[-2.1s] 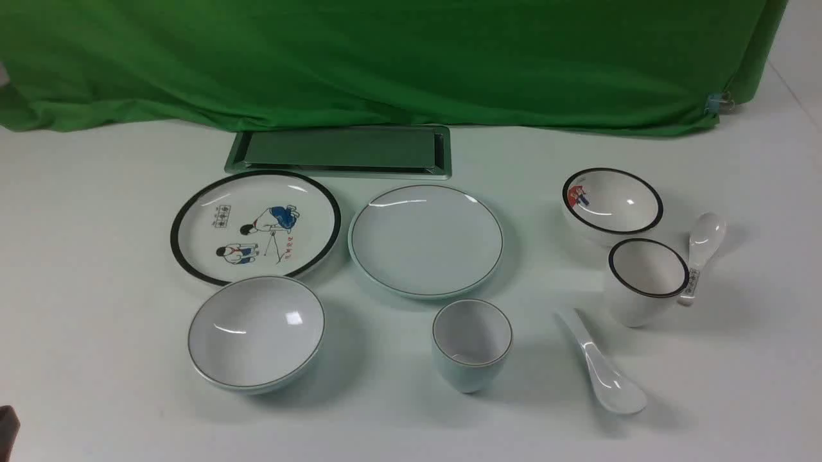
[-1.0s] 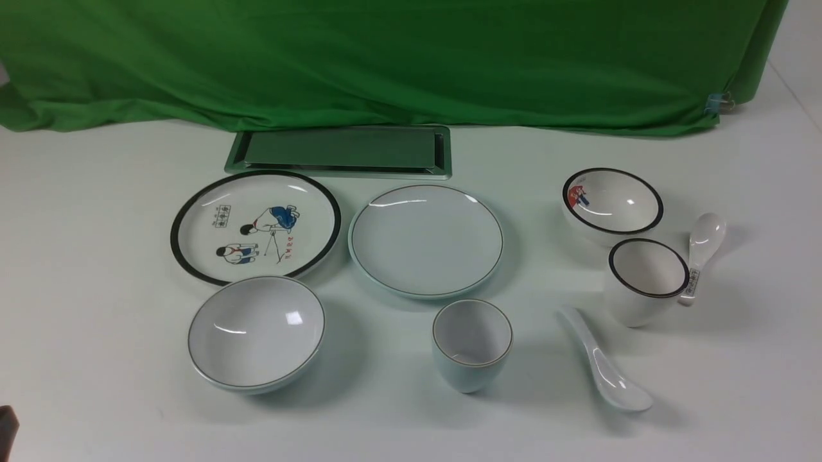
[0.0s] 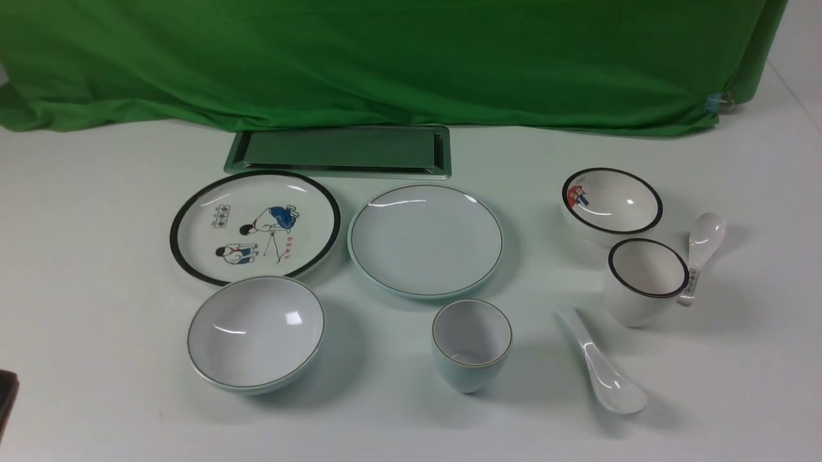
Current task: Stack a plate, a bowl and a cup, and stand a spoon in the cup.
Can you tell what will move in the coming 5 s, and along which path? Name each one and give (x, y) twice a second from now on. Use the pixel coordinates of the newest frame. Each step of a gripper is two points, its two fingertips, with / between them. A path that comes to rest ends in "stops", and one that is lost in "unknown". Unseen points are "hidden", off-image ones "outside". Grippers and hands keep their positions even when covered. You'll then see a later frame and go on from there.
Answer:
pale blue bowl: (256, 335) (256, 335) (254, 335) (267, 301) (314, 246) (426, 207) (429, 231) stops
pale blue cup: (471, 345) (471, 345) (471, 345) (471, 345) (471, 345) (471, 345) (471, 345) (471, 345) (471, 345) (465, 305) (442, 233)
robot's left gripper: outside (4, 322)/(6, 322) (123, 320)/(153, 327) (190, 336)/(222, 338) (277, 202)/(280, 203) (385, 200)/(388, 200) (365, 196)/(398, 201) (331, 124)/(384, 144) (419, 305)/(468, 337) (442, 332)/(452, 338) (415, 159)/(418, 160)
robot's right gripper: outside outside (741, 301)/(742, 300) (700, 271)/(702, 270) (698, 262)/(699, 260) (699, 268)/(702, 266) (679, 271)/(685, 267) (652, 259)/(672, 240) (682, 243)/(705, 224) (683, 244)/(706, 225) (678, 234)/(701, 215)

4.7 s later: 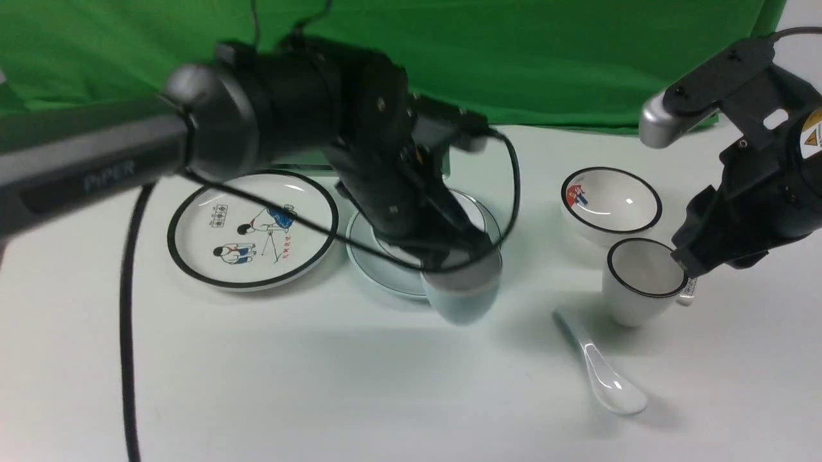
pale blue cup: (461, 278) (429, 203) (433, 216) stops
pale blue ceramic spoon: (604, 363) (604, 363) (604, 363) (604, 363) (604, 363) (604, 363) (608, 361) (609, 362) (530, 186) (448, 120) (415, 156)
robot's left gripper: (438, 267)/(441, 268) (408, 180)/(411, 181) (404, 189)/(418, 194) outside outside/(321, 5) (233, 166)/(266, 182) (232, 163)/(265, 180) (206, 145)/(241, 163) (128, 162)/(169, 179) (107, 223)/(148, 238) (120, 208)/(161, 223)
robot's right gripper: (683, 244)/(706, 225) (678, 233)/(701, 215) (646, 264)/(683, 239) (559, 318)/(600, 282) (537, 339)/(576, 307) (551, 337)/(591, 311) (560, 325)/(573, 317) (553, 336)/(579, 320) (526, 192)/(541, 185) (401, 39)/(418, 32) (390, 104)/(407, 97)

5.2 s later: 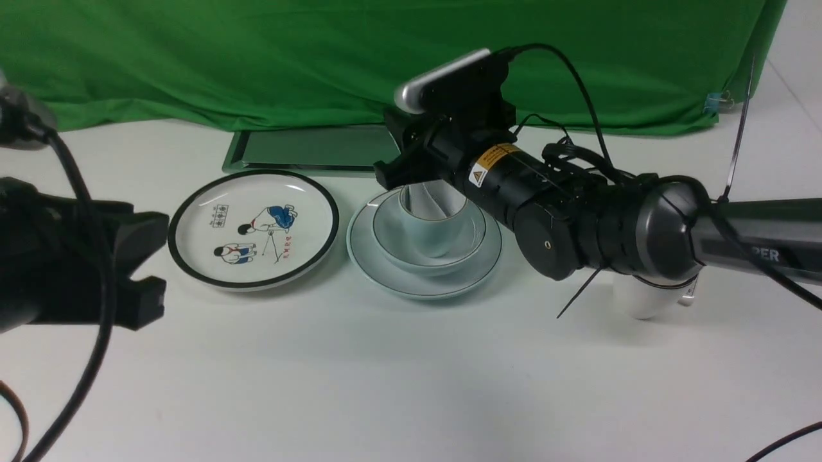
robot's left gripper: (129, 219)/(155, 228) outside outside outside outside outside outside outside outside outside (8, 404)/(10, 404)
robot's right gripper: (387, 118)/(411, 106) (490, 23)/(491, 22) (814, 84)/(818, 81) outside outside outside outside outside outside stops

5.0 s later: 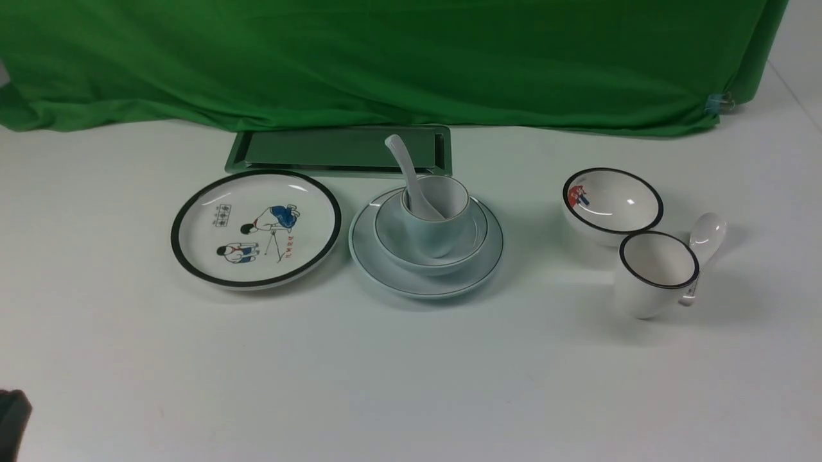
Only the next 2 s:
robot's left gripper: (8, 404)/(10, 404) (8, 427)/(10, 427) outside stops

